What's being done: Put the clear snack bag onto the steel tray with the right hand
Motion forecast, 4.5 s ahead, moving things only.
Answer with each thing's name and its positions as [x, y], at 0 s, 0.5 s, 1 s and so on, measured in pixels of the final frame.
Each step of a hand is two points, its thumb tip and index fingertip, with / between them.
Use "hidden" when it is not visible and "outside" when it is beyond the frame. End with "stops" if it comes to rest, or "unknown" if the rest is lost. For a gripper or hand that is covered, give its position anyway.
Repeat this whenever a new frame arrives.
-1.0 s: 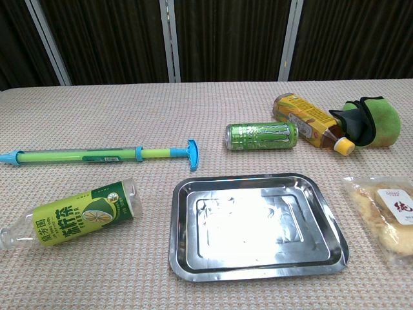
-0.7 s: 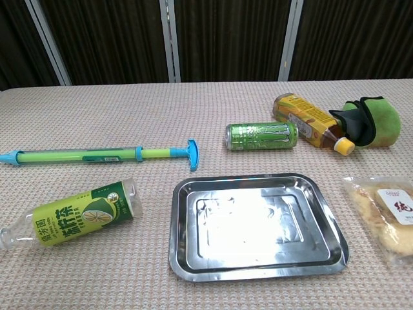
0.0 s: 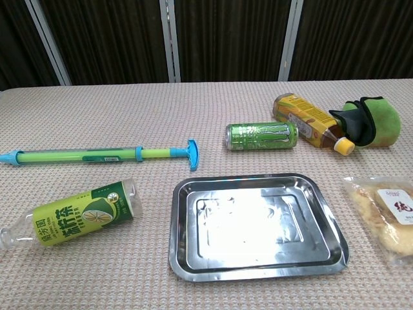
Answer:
clear snack bag: [391, 218] [391, 218] [391, 218] [391, 218] [394, 219] [393, 205] [305, 187] [250, 229] stops
right robot hand: outside outside [412, 209]/[386, 140] [412, 247]/[350, 183] [412, 249]/[365, 207] [398, 231]/[369, 187] [309, 210]/[275, 163] [265, 239]/[203, 176] [314, 196]/[252, 122] outside

